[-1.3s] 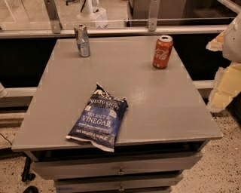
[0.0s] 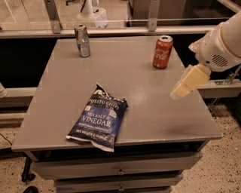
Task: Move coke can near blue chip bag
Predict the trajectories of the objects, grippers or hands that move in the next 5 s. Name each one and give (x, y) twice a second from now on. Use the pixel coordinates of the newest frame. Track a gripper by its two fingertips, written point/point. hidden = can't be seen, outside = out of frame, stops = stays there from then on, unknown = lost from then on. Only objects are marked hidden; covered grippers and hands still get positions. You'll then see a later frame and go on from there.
red coke can: (163, 52) (163, 52) (163, 52) (163, 52) (163, 52) (163, 52) (164, 51) (166, 49) (164, 47) (161, 49) (154, 52)
robot gripper: (173, 96)/(189, 47) (162, 85)/(179, 47) (151, 75)/(169, 47) (143, 65)/(162, 46) (143, 62)/(160, 45) (147, 62)/(162, 47) (153, 60)/(164, 49) (157, 57)/(165, 49) (154, 55)/(162, 48) (152, 57)/(160, 49) (144, 60)/(154, 51)

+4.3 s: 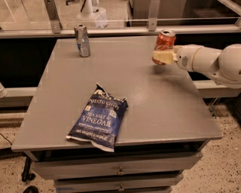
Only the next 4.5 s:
red coke can: (164, 47) (156, 51) (149, 63) (142, 76) (135, 83) (134, 86) (132, 89) stops
blue chip bag: (99, 119) (99, 119) (99, 119) (99, 119) (99, 119) (96, 121) (93, 124) stops
robot gripper: (154, 55)/(162, 48) (147, 59)/(156, 50) (140, 71)/(149, 62) (133, 85)/(143, 74) (127, 93)/(136, 81) (125, 97)/(135, 83) (124, 101)/(133, 85) (128, 107)/(137, 82) (139, 104)/(147, 74) (155, 92)/(163, 57)

